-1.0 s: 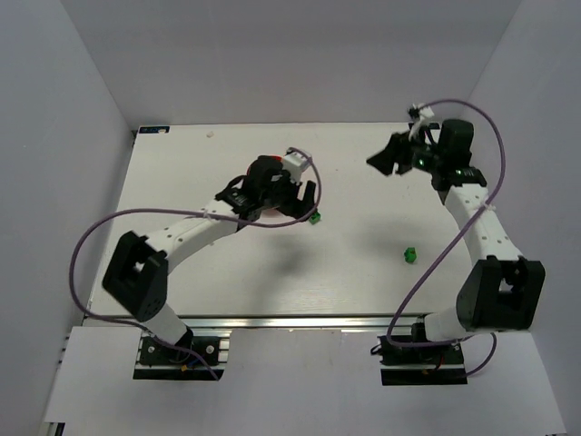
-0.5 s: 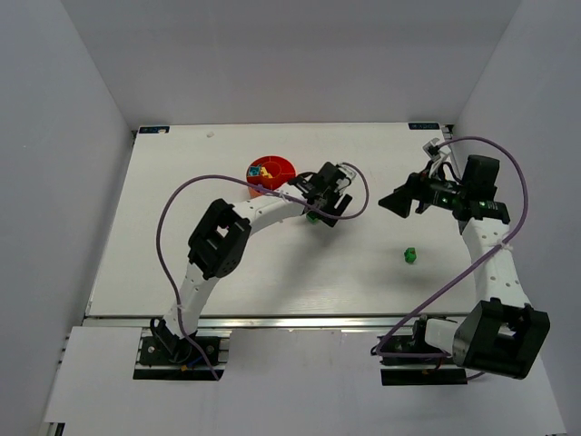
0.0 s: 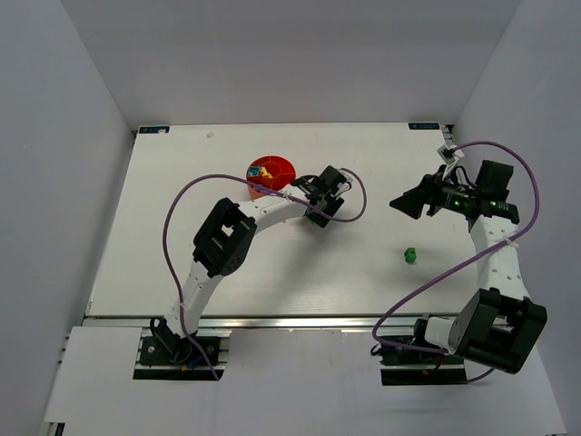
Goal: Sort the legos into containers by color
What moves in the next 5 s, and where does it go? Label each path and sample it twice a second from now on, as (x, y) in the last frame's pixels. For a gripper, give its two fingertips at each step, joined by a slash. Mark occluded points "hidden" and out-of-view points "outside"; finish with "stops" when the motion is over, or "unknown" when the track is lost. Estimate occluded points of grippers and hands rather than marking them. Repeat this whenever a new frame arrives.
green lego brick: (410, 255) (410, 255) (410, 255) (410, 255) (410, 255) (410, 255) (410, 255) (410, 255) (410, 255) hidden (360, 190)
robot's left gripper: (306, 210)/(320, 221) (314, 209)/(321, 215) (305, 160)/(315, 165) (290, 149)/(299, 153) (281, 152)/(290, 156) (277, 155)/(289, 161) (282, 151)/(290, 154) (247, 175)/(267, 182) (212, 205)/(236, 211) (210, 205)/(234, 211) (206, 204)/(231, 210)
robot's right gripper: (390, 201)/(403, 193) (393, 202)/(404, 195) (393, 204)/(403, 197) (393, 204)/(403, 197) (393, 204)/(403, 197) (393, 204)/(403, 197) (394, 205)/(402, 198) (411, 230)/(430, 223) (402, 254)/(419, 252) (406, 256)/(412, 256) (347, 170)/(352, 166)

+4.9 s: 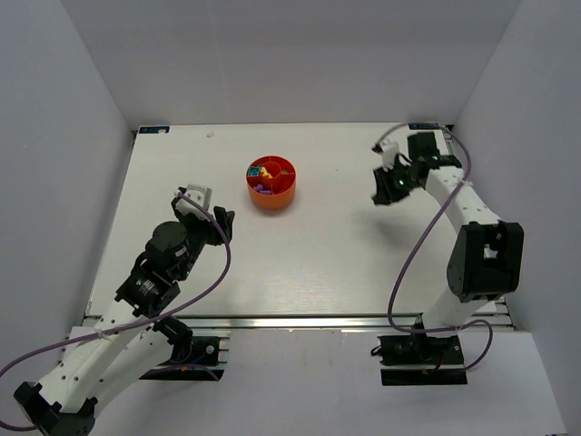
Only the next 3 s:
green lego brick: (376, 198) (308, 163) (281, 151) (283, 159) (287, 171) (293, 174) (296, 175)
robot's left gripper: (208, 205)/(233, 210) (201, 207)/(226, 211) (201, 206)/(226, 211) (201, 206)/(227, 211) (201, 206)/(227, 211) (210, 206)/(241, 216) (229, 214)/(257, 227)
robot's right gripper: (375, 203)/(380, 200) (295, 150)/(299, 147) (280, 155)/(284, 152) (281, 163)/(285, 160) (279, 167)/(289, 161) (315, 184)/(336, 168) (351, 223)/(376, 207)

